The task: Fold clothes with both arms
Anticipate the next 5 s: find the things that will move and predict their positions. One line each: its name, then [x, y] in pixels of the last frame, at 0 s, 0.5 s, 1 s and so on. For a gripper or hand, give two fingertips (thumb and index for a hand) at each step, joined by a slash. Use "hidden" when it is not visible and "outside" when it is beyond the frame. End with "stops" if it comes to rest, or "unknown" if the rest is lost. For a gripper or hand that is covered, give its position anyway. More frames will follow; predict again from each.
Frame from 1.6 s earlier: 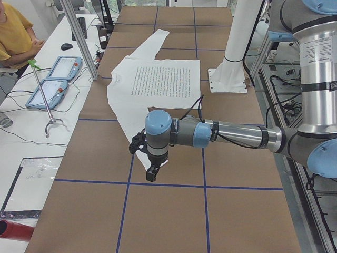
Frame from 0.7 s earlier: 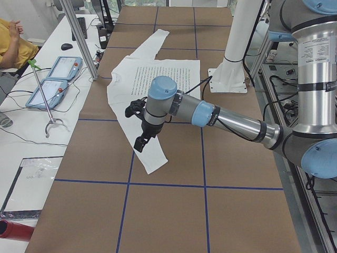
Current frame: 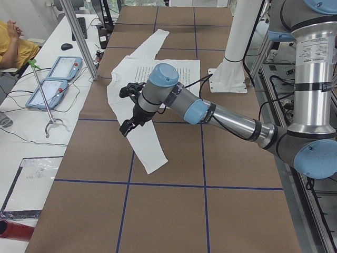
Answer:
hand on the left: [9, 21]/[15, 22] [8, 23]/[13, 21] [6, 25]/[10, 21] [4, 26]/[8, 21] [2, 26]/[5, 21] [1, 25]/[3, 21] [0, 24]/[1, 20] [0, 23]/[1, 19] [0, 25]/[2, 21] [0, 25]/[2, 21] [0, 23]/[1, 18]
hand on the right: [15, 25]/[19, 28] [13, 25]/[17, 26] [11, 26]/[14, 24] [9, 26]/[12, 22] [8, 27]/[9, 23] [8, 28]/[6, 24] [7, 28]/[4, 23] [7, 27]/[4, 22] [7, 28]/[4, 23] [7, 28]/[4, 23] [5, 24]/[5, 20]
robot's right gripper: [166, 6]/[165, 3] [163, 19]/[163, 15] [165, 26]/[165, 22] [166, 30]/[166, 26] [166, 33]/[166, 29] [166, 34]/[166, 31] [165, 34]/[165, 33] [161, 29]/[161, 29] [150, 25]/[150, 25] [140, 36]/[140, 36] [132, 50]/[132, 50]

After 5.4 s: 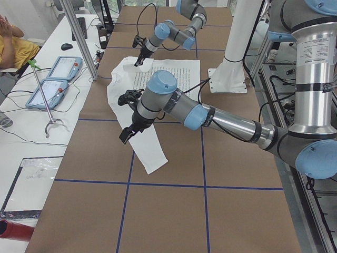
hand on the left: [0, 21]/[1, 15] [0, 22]/[1, 18] [0, 24]/[1, 20] [0, 26]/[2, 23] [11, 27]/[17, 23] [23, 38]/[29, 36] [36, 51]/[40, 51] [34, 53]/[39, 54] [30, 49]/[36, 51] [27, 45]/[32, 47] [22, 48]/[26, 51]
hand on the right: [4, 22]/[6, 17] [5, 25]/[5, 19] [6, 27]/[4, 22] [7, 29]/[4, 25] [19, 30]/[22, 28] outside outside outside outside outside [29, 42]/[27, 46]
robot's left gripper: [124, 142]/[139, 132] [124, 144]/[139, 133] [124, 145]/[139, 134] [123, 141]/[138, 131] [131, 141]/[143, 130] [147, 154]/[156, 140] [155, 159]/[163, 146] [158, 162]/[166, 150] [161, 162]/[168, 151] [160, 162]/[167, 152] [161, 163]/[167, 154]
robot's right gripper: [135, 66]/[135, 65] [139, 73]/[139, 73] [141, 78]/[142, 73] [134, 66]/[137, 58] [138, 36]/[138, 29] [150, 18]/[148, 12] [156, 14]/[153, 9] stops

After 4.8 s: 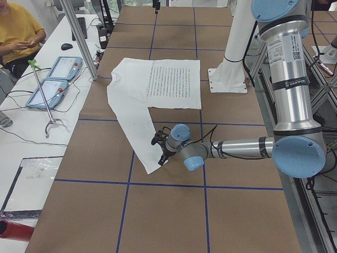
white long-sleeved shirt: [147, 93] [147, 93] [147, 93] [147, 93] [147, 93] [148, 91] [149, 88] [150, 86] [153, 84] stops
hand on the left: [25, 42]/[31, 44] [18, 56]/[20, 60] [11, 70]/[10, 77] [15, 68]/[15, 73] [28, 50]/[33, 53] [24, 46]/[29, 49] [18, 44]/[23, 47] [12, 42]/[17, 45] [15, 43]/[20, 46] [24, 41]/[29, 44] [30, 40]/[36, 42]
hand on the right: [29, 42]/[26, 46] [29, 42]/[28, 46] [30, 43]/[30, 47] [32, 42]/[33, 47] [34, 40]/[35, 45] [30, 40]/[30, 45] [24, 40]/[23, 45] [20, 41]/[18, 45] [22, 40]/[21, 44] [28, 38]/[28, 43] [33, 36]/[34, 41]
robot's left gripper: [160, 163]/[167, 153] [162, 163]/[166, 156] [163, 161]/[165, 158] [164, 159]/[164, 159] [160, 148]/[160, 148] [134, 121]/[134, 121] [119, 87]/[119, 87] [127, 63]/[127, 63] [148, 55]/[148, 55] [157, 60]/[158, 55] [148, 66]/[154, 58]
robot's right gripper: [156, 14]/[154, 9] [156, 14]/[154, 9] [156, 14]/[154, 9] [156, 15]/[154, 9] [156, 14]/[154, 9] [156, 14]/[154, 9] [156, 15]/[154, 9] [156, 15]/[154, 9] [156, 15]/[154, 9] [156, 15]/[154, 9] [152, 27]/[151, 21]

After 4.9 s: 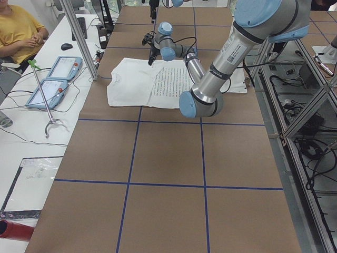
hand on the left: [32, 39]/[37, 42] [17, 43]/[22, 46] [9, 45]/[14, 49] [14, 43]/[19, 47] [18, 41]/[23, 45] [22, 40]/[28, 43] [27, 40]/[33, 43] [32, 40]/[38, 43] stops
hand on the right: [33, 36]/[34, 41] [32, 37]/[32, 42] [30, 38]/[30, 43] [29, 39]/[28, 44] [28, 40]/[27, 44] [28, 40]/[27, 45] [32, 39]/[32, 44] [35, 39]/[36, 43] stops
robot's left gripper: [149, 65]/[155, 57] [134, 77]/[144, 70] [125, 88]/[137, 83] [125, 90]/[138, 85] [125, 91]/[138, 86] [126, 92]/[138, 86] [126, 92]/[138, 86] [126, 91]/[139, 85] [127, 90]/[140, 83] [128, 89]/[140, 83] [133, 91]/[143, 83]
robot's right gripper: [152, 25]/[151, 19] [152, 44]/[152, 37] [150, 64]/[152, 55] [148, 74]/[150, 64] [150, 79]/[151, 70] [152, 78]/[152, 74] [152, 77]/[153, 75] [152, 69]/[152, 69] [151, 61]/[151, 60] [151, 60]/[151, 56] [155, 55]/[155, 47]

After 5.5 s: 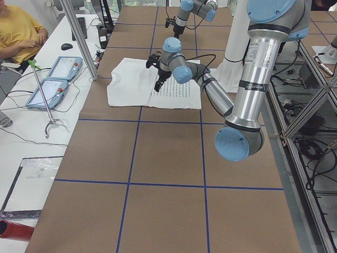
hand on the right: [37, 37]/[37, 43] [35, 35]/[35, 40] [33, 33]/[33, 37] [32, 31]/[31, 35] [34, 32]/[32, 36] [34, 32]/[32, 36] [34, 31]/[32, 35] [34, 31]/[32, 34] [33, 30]/[31, 34] [32, 30]/[29, 33] [30, 30]/[28, 33]
robot's left gripper: [157, 91]/[164, 81] [182, 98]/[184, 87] [194, 108]/[195, 97] [196, 109]/[197, 103] [197, 110]/[198, 104] [199, 109]/[199, 105] [199, 105]/[199, 105] [199, 101]/[199, 100] [200, 97]/[200, 97] stops
robot's right gripper: [173, 50]/[174, 43] [189, 51]/[189, 44] [192, 52]/[192, 45] [192, 52]/[192, 45] [192, 52]/[192, 45] [192, 52]/[192, 45] [192, 52]/[193, 46] [193, 58]/[193, 52] [196, 61]/[196, 57] [197, 63]/[197, 59] [197, 61]/[197, 61]

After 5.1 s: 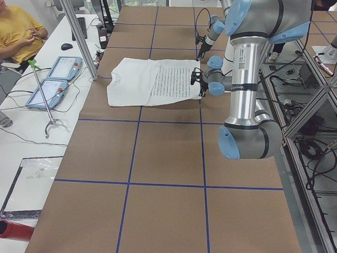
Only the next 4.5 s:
white long-sleeved shirt: [154, 82] [161, 81] [168, 80] [163, 81] [159, 82] [155, 82] [153, 83] stops
hand on the right: [30, 30]/[27, 33] [32, 31]/[30, 35] [34, 33]/[33, 37] [32, 31]/[31, 35] [31, 30]/[30, 34] [31, 29]/[28, 32] [32, 30]/[29, 33] [35, 36]/[35, 41] stops
robot's left gripper: [200, 96]/[200, 95] [202, 89]/[202, 89] [211, 68]/[211, 68] [187, 67]/[187, 67] [158, 71]/[158, 71] [137, 83]/[137, 83] [129, 93]/[129, 93] [128, 99]/[128, 99] [132, 99]/[135, 93] [156, 101]/[160, 91]
robot's right gripper: [197, 61]/[197, 61] [198, 52]/[198, 52] [201, 33]/[201, 33] [184, 28]/[184, 28] [167, 33]/[167, 33] [151, 42]/[151, 42] [141, 48]/[141, 47] [139, 50]/[139, 49] [138, 50]/[139, 45] [142, 47]/[143, 40]

